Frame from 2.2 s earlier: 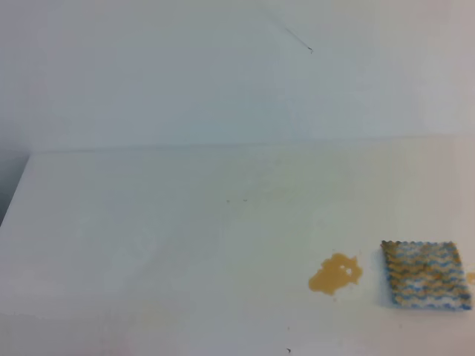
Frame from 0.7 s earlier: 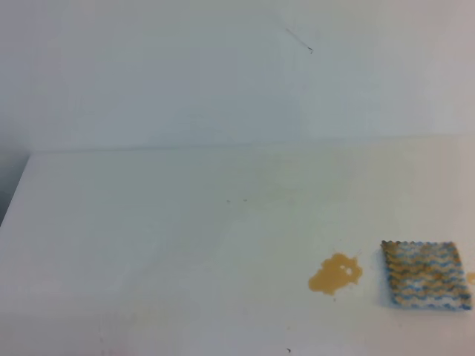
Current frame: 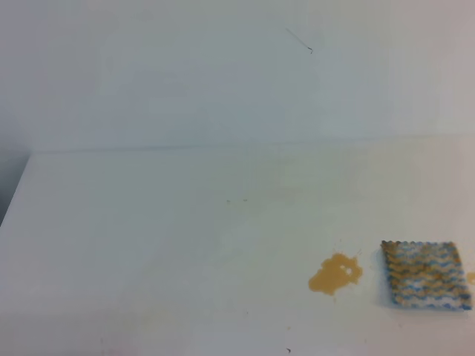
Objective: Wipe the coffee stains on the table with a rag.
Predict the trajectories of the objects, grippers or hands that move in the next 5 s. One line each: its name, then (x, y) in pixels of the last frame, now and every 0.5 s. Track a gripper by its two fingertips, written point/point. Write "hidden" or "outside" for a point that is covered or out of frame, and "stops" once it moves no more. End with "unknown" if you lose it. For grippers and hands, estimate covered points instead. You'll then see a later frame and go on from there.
blue and tan striped rag: (426, 275) (426, 275) (426, 275) (426, 275) (426, 275) (426, 275) (426, 275) (427, 256) (435, 238) (472, 261) (438, 264)
black robot gripper: outside outside outside outside outside (434, 281)/(425, 264) (422, 292)/(416, 279) (422, 274)/(418, 263) (425, 251)/(422, 242) outside (419, 287)/(416, 278)

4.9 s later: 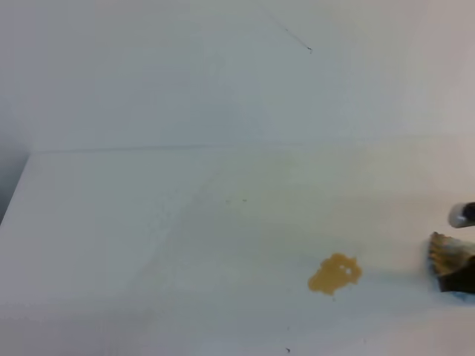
blue and tan striped rag: (462, 266) (345, 256) (312, 280) (366, 282) (412, 292) (345, 302) (295, 227) (309, 260) stops
black robot gripper: (442, 289)/(439, 279) (330, 282)/(327, 273) (295, 313)/(289, 303) (352, 312)/(348, 301) (394, 313)/(391, 303) (333, 336)/(328, 330) (283, 262)/(278, 251) (285, 276)/(284, 265) (375, 122)/(366, 105) outside outside

